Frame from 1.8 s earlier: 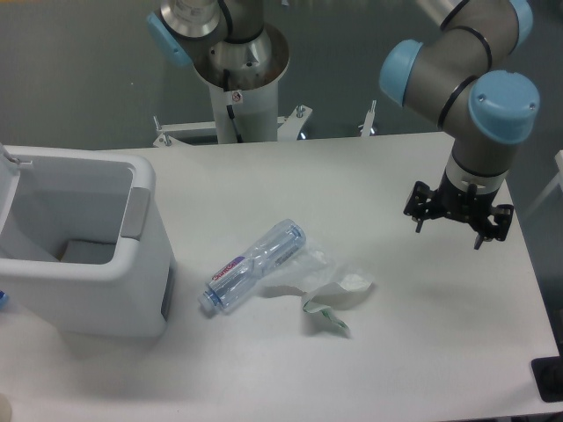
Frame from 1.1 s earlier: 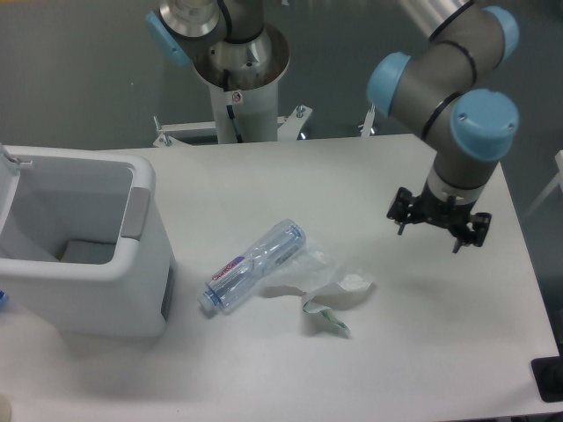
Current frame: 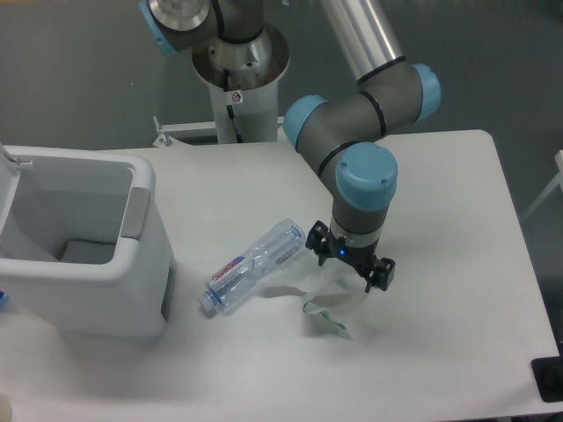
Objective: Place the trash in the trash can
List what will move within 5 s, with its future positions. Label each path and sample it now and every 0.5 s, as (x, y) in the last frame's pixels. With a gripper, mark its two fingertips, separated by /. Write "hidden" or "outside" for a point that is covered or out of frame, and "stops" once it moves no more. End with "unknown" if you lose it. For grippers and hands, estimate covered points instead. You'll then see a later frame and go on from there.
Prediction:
white plastic bag with green stripe: (322, 287) (322, 288) (326, 295) (329, 303) (307, 302) (220, 259) (128, 227) (63, 203) (41, 170) (49, 190) (68, 225)
gripper: (369, 285)/(326, 261) (333, 307)/(307, 290) (320, 298)/(320, 298) (329, 300)/(329, 300) (302, 286)/(302, 286) (220, 231)/(220, 231) (100, 185)/(100, 185) (30, 152)/(30, 152) (4, 118)/(4, 118) (29, 161)/(29, 161) (84, 197)/(41, 156)

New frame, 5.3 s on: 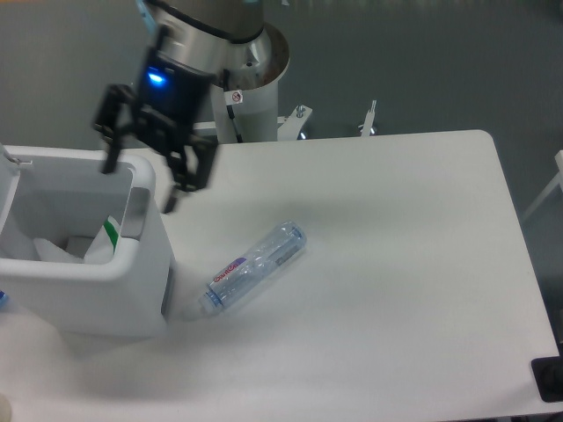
clear plastic bottle: (254, 267) (254, 267) (254, 267) (254, 267) (254, 267) (254, 269) (253, 271) (250, 279) (260, 291) (270, 302) (249, 259)
gripper: (169, 208)/(114, 172) (284, 255)/(225, 227) (296, 290)/(245, 265) (271, 281)/(229, 253) (258, 286)/(218, 259) (254, 293)/(217, 266) (249, 304)/(212, 278) (246, 303)/(229, 291) (255, 313)/(239, 303) (279, 327)/(259, 316) (265, 296)/(242, 284)

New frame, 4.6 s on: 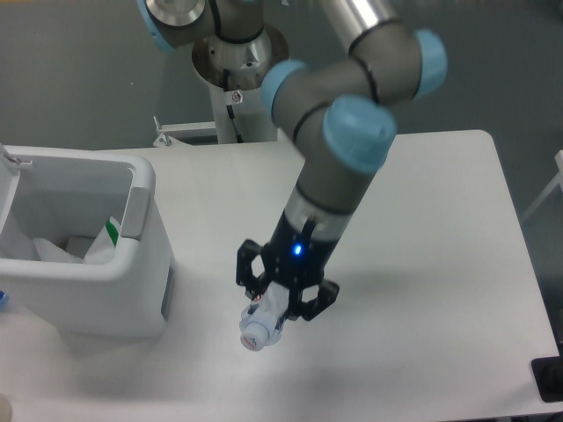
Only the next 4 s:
clear plastic bottle: (271, 303) (246, 253) (177, 213) (72, 190) (42, 197) hidden hidden hidden hidden
gripper: (279, 325)/(259, 314) (261, 292)/(238, 279) (180, 219)/(154, 202) (25, 210)/(2, 186) (8, 215)/outside (20, 222)/outside (224, 269)/(159, 224) (386, 276)/(321, 249) (456, 258)/(397, 245)

